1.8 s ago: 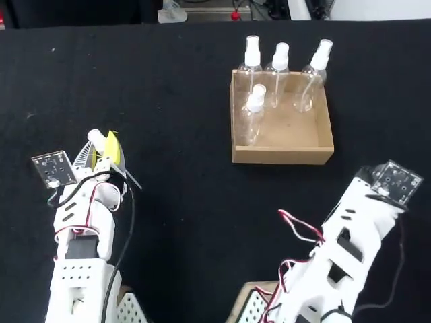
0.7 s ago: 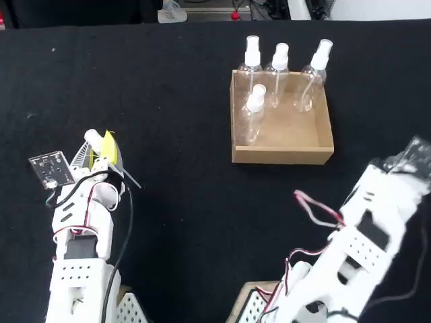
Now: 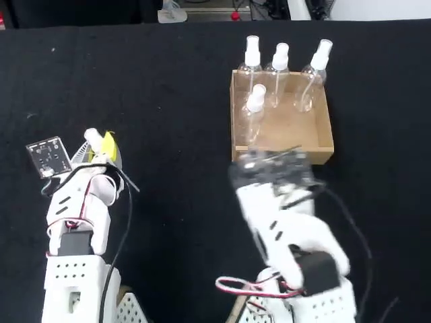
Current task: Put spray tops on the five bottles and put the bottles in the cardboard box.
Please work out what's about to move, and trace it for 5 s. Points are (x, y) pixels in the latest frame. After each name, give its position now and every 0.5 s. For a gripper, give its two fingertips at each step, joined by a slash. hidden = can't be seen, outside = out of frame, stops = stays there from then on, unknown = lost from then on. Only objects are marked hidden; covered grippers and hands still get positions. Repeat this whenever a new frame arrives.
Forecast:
white spray top with dip tube: (102, 148) (94, 130) (102, 104) (147, 114) (164, 112) (191, 131) (198, 146) (205, 160) (207, 163) (245, 145) (310, 126)
clear plastic bottle: (251, 174) (213, 176) (212, 177) (212, 177) (212, 177) (212, 177) (212, 177) (212, 177) (212, 177) (247, 165) (303, 138)
left gripper: (90, 138)/(108, 131) (80, 118)/(100, 110) (86, 92)/(110, 82) (131, 98)/(161, 94) (145, 96)/(176, 92) (177, 106)/(206, 111) (186, 114)/(217, 123) (195, 122)/(228, 135) (147, 116)/(182, 123) (154, 119)/(187, 126) (168, 128)/(197, 134)
right gripper: (230, 166)/(265, 155) (193, 172)/(223, 154) (193, 174)/(222, 156) (193, 174)/(222, 156) (193, 174)/(222, 156) (193, 174)/(222, 156) (193, 174)/(222, 156) (193, 174)/(222, 156) (193, 175)/(222, 157) (229, 157)/(263, 147) (285, 121)/(324, 124)

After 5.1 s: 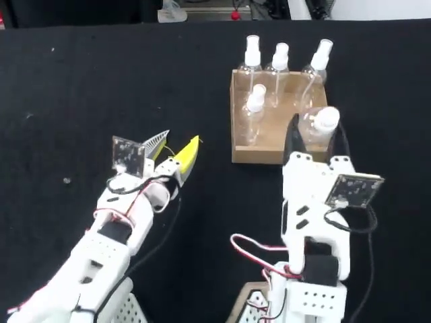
white spray top with dip tube: (323, 122) (314, 102) (304, 103) (301, 102) (302, 101) (305, 103) stops
clear plastic bottle: (315, 133) (308, 122) (300, 124) (298, 123) (298, 123) (300, 125) stops
left gripper: (170, 130)/(199, 135) (172, 131)/(200, 136) (173, 131)/(201, 137) (174, 131)/(201, 137) (174, 131)/(201, 137) (174, 131)/(201, 137) (174, 131)/(201, 137) (174, 131)/(201, 137) (174, 131)/(201, 137) (175, 132)/(202, 137) (180, 133)/(207, 140)
right gripper: (296, 113)/(337, 118) (290, 102)/(327, 106) (283, 106)/(317, 109) (281, 106)/(313, 109) (281, 106)/(313, 108) (284, 108)/(319, 113) (284, 112)/(324, 119) (284, 116)/(327, 124) (284, 115)/(330, 123) (283, 114)/(334, 124) (288, 112)/(340, 124)

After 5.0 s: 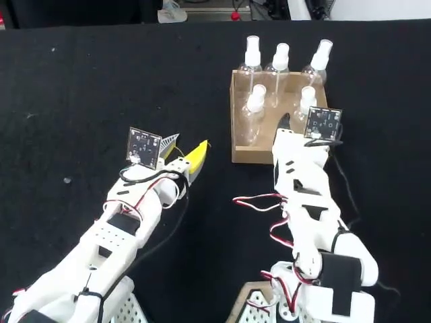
left gripper: (180, 133)/(207, 140) (180, 133)/(207, 140) (180, 133)/(207, 140) (180, 133)/(203, 139) (176, 132)/(184, 134) (123, 125)/(129, 126) (80, 137)/(85, 137) (91, 161)/(96, 160) (96, 187)/(101, 187) (97, 193)/(101, 193) (97, 194)/(102, 194)
right gripper: (288, 112)/(340, 124) (289, 112)/(341, 124) (292, 113)/(345, 126) (292, 126)/(337, 131) (294, 129)/(310, 130) (279, 135)/(288, 134) (259, 162)/(267, 161) (263, 190)/(270, 189) (265, 196)/(271, 195) (267, 196)/(274, 195) (270, 195)/(276, 194)

